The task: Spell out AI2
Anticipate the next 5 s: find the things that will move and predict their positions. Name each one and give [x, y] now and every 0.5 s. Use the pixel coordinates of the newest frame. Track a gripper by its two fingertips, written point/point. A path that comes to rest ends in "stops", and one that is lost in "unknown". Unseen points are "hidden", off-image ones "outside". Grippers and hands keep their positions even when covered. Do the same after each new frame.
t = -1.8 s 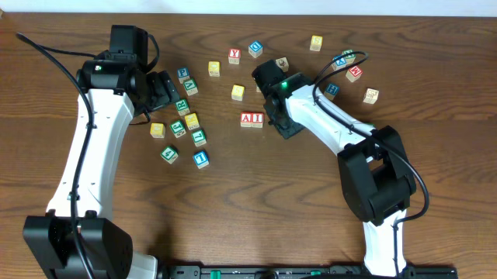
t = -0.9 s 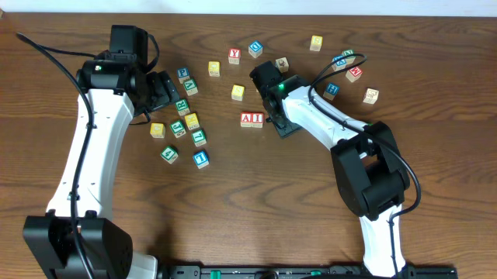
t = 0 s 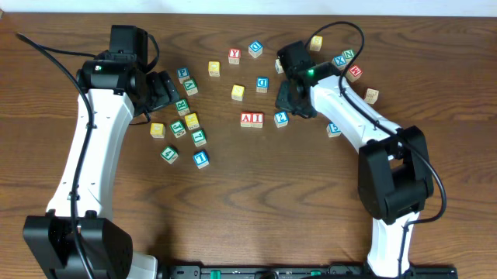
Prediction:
blue number 2 block: [281, 119] [280, 119] [278, 119] [276, 119] [274, 120] [271, 120] stops
robot's right gripper: [292, 106]/[292, 106] [291, 114]/[291, 114] [290, 119]/[290, 119] [284, 119]/[284, 119] [281, 118]/[281, 118] [279, 116]/[280, 116] [277, 105]/[278, 105] [275, 103]/[276, 103] [271, 104]/[271, 104] [269, 107]/[269, 107] [269, 107]/[269, 107]

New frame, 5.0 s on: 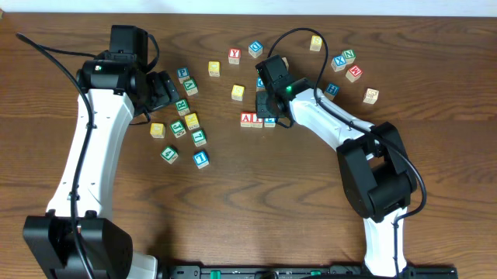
robot's right gripper: [269, 107]/[269, 107] [269, 108]/[269, 108] [269, 108]/[269, 108] [279, 105]/[279, 105] [281, 115]/[281, 115] [279, 117]/[279, 117] [277, 118]/[277, 118] [277, 118]/[277, 118] [276, 118]/[276, 118] [275, 118]/[275, 118] [284, 117]/[287, 118]

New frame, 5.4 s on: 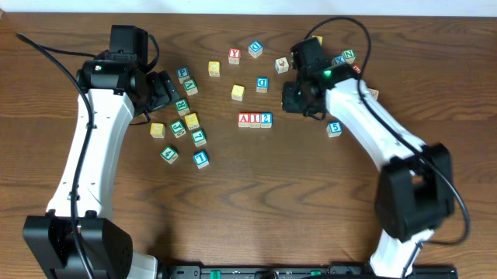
robot's left gripper: [130, 110]/[168, 95] [130, 110]/[168, 95] [130, 110]/[168, 95] [130, 110]/[168, 95] [130, 110]/[168, 95] [130, 110]/[168, 95] [130, 110]/[168, 95] [130, 110]/[168, 95] [128, 110]/[166, 95] [114, 91]/[154, 74] [106, 118]/[147, 103]
robot's right gripper: [287, 104]/[297, 104] [294, 99]/[336, 99] [313, 99]/[358, 98] [345, 89]/[395, 92] [373, 107]/[423, 108] [374, 142]/[421, 143] [362, 155]/[404, 156] stops

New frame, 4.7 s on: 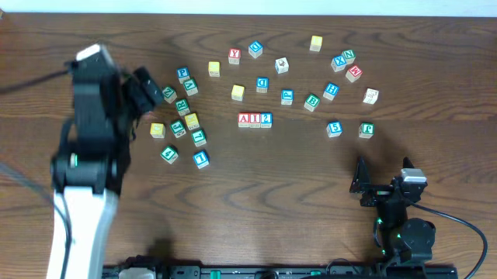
robot's left gripper: [104, 93]/[146, 75] [108, 132]/[148, 119] [113, 155]/[155, 148] [116, 161]/[159, 156] stops

